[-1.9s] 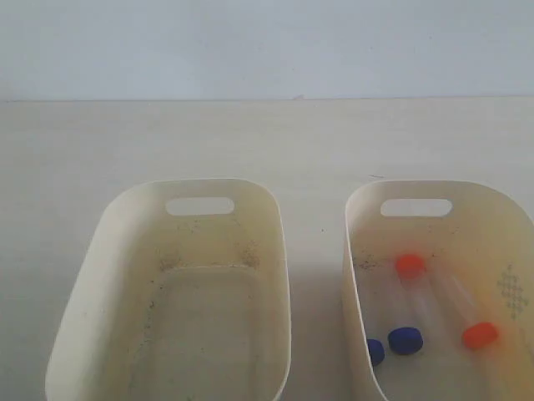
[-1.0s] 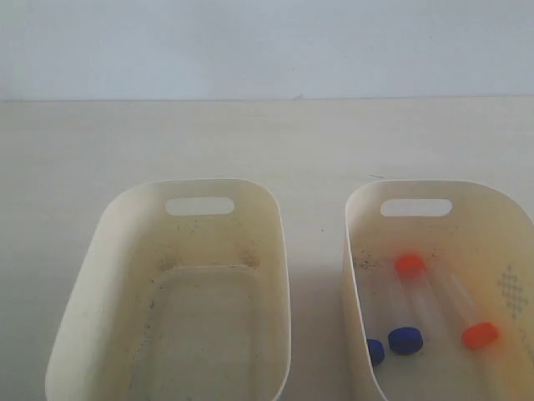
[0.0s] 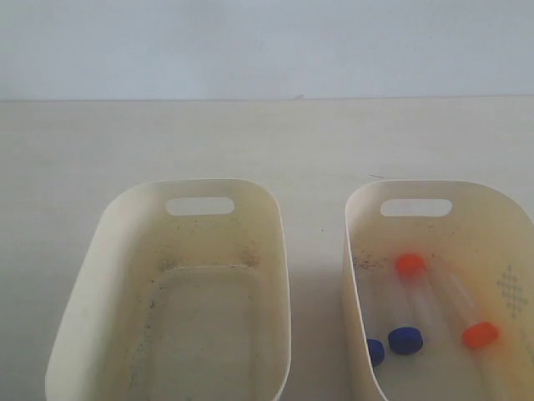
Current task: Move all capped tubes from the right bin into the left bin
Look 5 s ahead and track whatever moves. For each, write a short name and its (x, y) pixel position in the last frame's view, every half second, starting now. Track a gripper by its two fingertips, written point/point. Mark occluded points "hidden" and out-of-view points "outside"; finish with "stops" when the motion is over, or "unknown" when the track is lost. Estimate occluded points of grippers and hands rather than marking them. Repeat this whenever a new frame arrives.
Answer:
robot's right gripper: outside outside outside outside (463, 157)/(463, 157) (449, 267)/(450, 267) (412, 268)/(413, 268) (423, 258)/(423, 258) (414, 276)/(414, 276) (407, 278)/(423, 276) (389, 281)/(432, 279)

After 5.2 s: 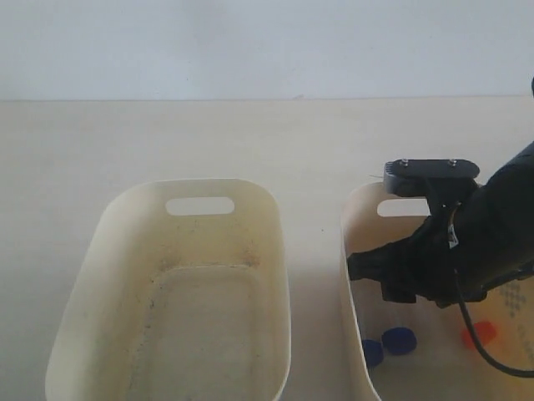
orange-capped clear tube: (419, 298) (416, 298) (415, 297) (415, 297) (416, 298) (416, 298) (416, 298) (416, 297) (422, 209) (250, 170) (192, 353)
blue-capped clear tube: (364, 324) (362, 325) (361, 326) (363, 328) (367, 333) stops
robot's right gripper: (384, 290)/(427, 289) (382, 308)/(424, 305) (372, 295)/(413, 292) (395, 291)/(414, 289) (421, 303)/(426, 302) (408, 306)/(433, 302) (406, 304)/(434, 300) (404, 322)/(435, 316) (419, 243)/(453, 240) (227, 206)/(260, 196) (212, 234)/(213, 234)

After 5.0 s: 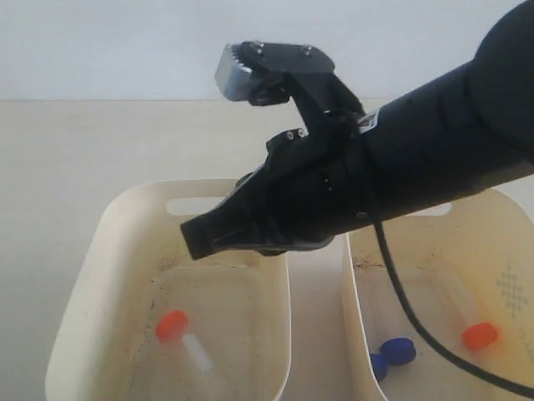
orange-capped clear tube: (192, 353) (144, 389) stops
blue-capped clear tube: (389, 320) (389, 320) (389, 320) (388, 320) (386, 320) (384, 320) (384, 320) (378, 320) (376, 320) (381, 317) (305, 294)
blue-capped clear tube: (365, 335) (365, 335) (365, 335) (365, 335) (364, 335) (362, 335) (362, 335) (355, 338) (350, 338) (339, 340) (336, 333)
orange-capped clear tube: (462, 305) (462, 305) (462, 305) (461, 305) (459, 304) (457, 304) (457, 304) (449, 301) (442, 300) (426, 298) (424, 292)
cream bin with checkered mark: (451, 302) (451, 302) (451, 302) (450, 302) (448, 302) (446, 302) (446, 302) (439, 301) (433, 300) (422, 299) (422, 295)
robot's right gripper: (212, 234)/(213, 234) (405, 218)/(406, 218) (445, 273)/(445, 273) (434, 295)/(434, 295) (401, 285)/(402, 285) (427, 267)/(427, 267) (421, 285)/(421, 285) (393, 296)/(411, 294) (369, 314)/(423, 308) (366, 327)/(395, 324) (293, 184)/(326, 181)

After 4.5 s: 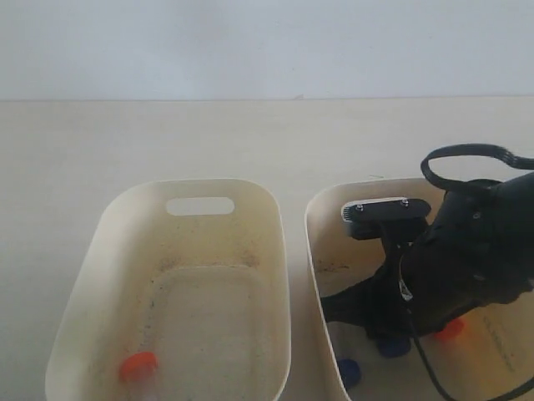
blue-capped clear tube: (381, 317) (305, 294) (242, 288) (233, 349) (244, 371) (254, 370) stops
blue-capped clear tube: (339, 340) (336, 333) (335, 327) (335, 327) (335, 327) (335, 327) (335, 327) (335, 327) (333, 327) (335, 326) (343, 323)
orange-capped clear tube: (426, 298) (424, 292) stops
robot's right gripper: (366, 327)/(395, 324) (293, 184)/(326, 181) (224, 267)/(262, 251) (394, 194)/(395, 193) (419, 226)/(420, 226) (379, 261)/(380, 261) (366, 305)/(366, 305) (355, 304)/(369, 303) (320, 304)/(401, 300) (323, 296)/(403, 293) (325, 318)/(404, 316)

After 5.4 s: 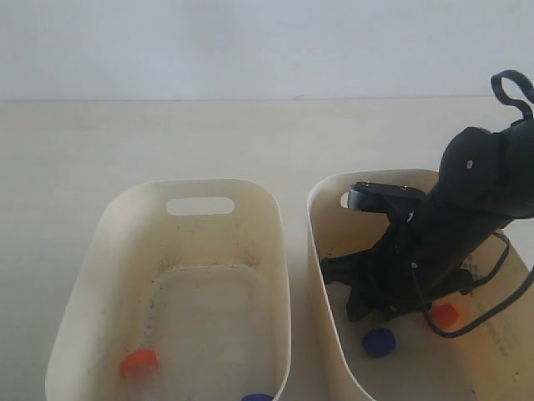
blue-capped clear tube: (370, 314) (380, 292) (357, 156) (219, 202) (168, 330) stops
robot's right gripper: (352, 317)/(379, 318) (355, 295)/(383, 294) (328, 155)/(355, 160) (195, 223)/(224, 205) (201, 126)/(202, 125) (256, 40)/(257, 40) (502, 133)/(502, 133) (394, 235)/(394, 235) (482, 237)/(482, 237) (452, 279)/(453, 279) (438, 299)/(438, 299)

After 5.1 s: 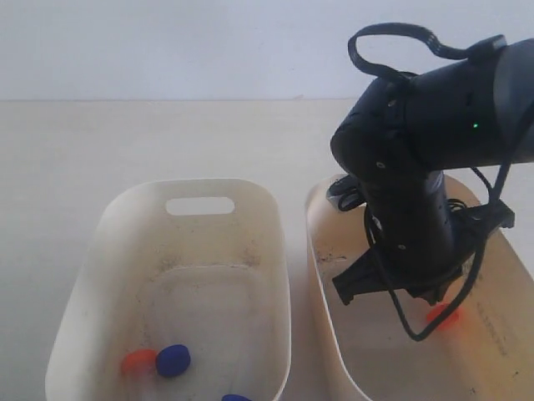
blue-capped clear tube: (246, 371) (246, 371) (246, 371) (246, 371) (246, 371) (246, 371) (249, 373) (255, 378) stops
orange-capped clear tube: (421, 287) (421, 287) (415, 292) (407, 297) (353, 257) (258, 178) (205, 211) (193, 310) (211, 302) (223, 296) (223, 296)
robot's right gripper: (433, 298)/(433, 298) (416, 305)/(427, 298) (373, 317)/(444, 276) (370, 324)/(431, 289) (389, 318)/(415, 303) (275, 127)/(312, 123) (161, 229)/(212, 212) (226, 124)/(229, 123) outside outside outside

